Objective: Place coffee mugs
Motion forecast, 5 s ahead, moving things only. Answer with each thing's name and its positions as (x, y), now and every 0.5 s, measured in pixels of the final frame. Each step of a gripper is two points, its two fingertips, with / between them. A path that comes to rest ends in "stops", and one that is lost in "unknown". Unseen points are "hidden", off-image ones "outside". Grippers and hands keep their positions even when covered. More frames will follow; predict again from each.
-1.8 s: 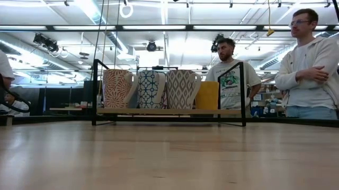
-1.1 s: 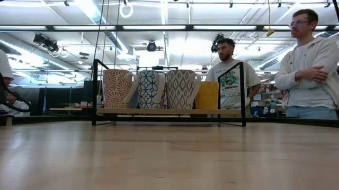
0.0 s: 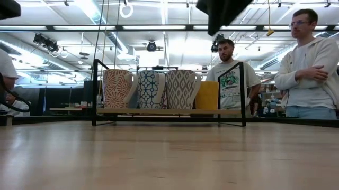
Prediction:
white mug with yellow dots: hidden (47, 90) (111, 97) (114, 99) (117, 99) (118, 99) (118, 99) (124, 99) (129, 98) (133, 98) (133, 99)
robot's left gripper: outside (48, 78)/(48, 77) (100, 86)/(102, 86) (104, 86)/(108, 85) (108, 84)/(112, 83) (104, 64)/(107, 61) (99, 78)/(100, 77) (105, 82)/(107, 81) (102, 79)/(104, 77) (109, 73)/(110, 70) (103, 69)/(104, 65)
robot's right gripper: (225, 27)/(213, 35) (229, 59)/(219, 61) (216, 68)/(206, 69) (202, 59)/(194, 61) (200, 52)/(191, 56) (193, 45)/(186, 51) (171, 49)/(166, 56) (156, 74)/(154, 77) (160, 83)/(160, 84) (157, 86)/(159, 86) (168, 76)/(169, 77)

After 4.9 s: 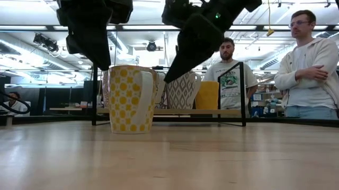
white mug with yellow dots: (133, 99) (133, 99) (133, 99) (133, 99) (133, 99) (133, 99) (133, 99) (134, 99) (136, 98) (137, 98) (177, 63)
robot's left gripper: (104, 70)/(105, 67) (83, 68)/(82, 63) (79, 68)/(78, 64) (77, 69)/(76, 65) (72, 71)/(70, 67) (42, 66)/(37, 61) (17, 60)/(7, 54) (17, 60)/(8, 54) (17, 60)/(8, 54) (17, 60)/(8, 54) (35, 59)/(28, 54)
robot's right gripper: (167, 82)/(167, 82) (174, 38)/(176, 46) (160, 1)/(166, 17) (158, 24)/(165, 36) (146, 38)/(154, 48) (129, 57)/(135, 62) (134, 68)/(139, 72) (141, 81)/(146, 83) (142, 81)/(144, 82) (143, 80)/(143, 80) (172, 53)/(172, 53)

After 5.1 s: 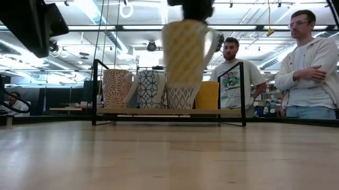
white mug with yellow dots: (188, 54) (220, 37) (215, 59) (213, 79) (213, 88) stops
robot's left gripper: (40, 58)/(33, 52) (47, 51)/(42, 45) (48, 51)/(42, 45) (48, 51)/(42, 45) (48, 51)/(42, 45) (48, 51)/(42, 45) (48, 51)/(42, 45) (48, 51)/(42, 45) (118, 37)/(116, 31) outside outside
robot's right gripper: (182, 44)/(182, 44) (213, 29)/(213, 29) (210, 50)/(210, 50) (207, 67)/(207, 67) (206, 77)/(206, 77) (207, 79)/(207, 79) (207, 79)/(207, 79) (207, 78)/(207, 79) (205, 47)/(205, 50) outside outside

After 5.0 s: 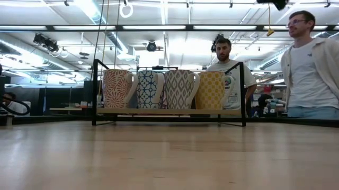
robot's left gripper: outside (92, 1)/outside (85, 20)/(83, 17) (88, 35)/(86, 32) (88, 40)/(87, 39) (88, 40)/(88, 40) (90, 48)/(90, 48) (87, 49)/(87, 49) (85, 50)/(85, 50) (86, 47)/(86, 47) (86, 47)/(86, 47)
robot's right gripper: outside (275, 10)/(271, 18) (287, 10)/(283, 19) (277, 22)/(273, 30) (267, 34)/(263, 42) (263, 48)/(259, 55) stops

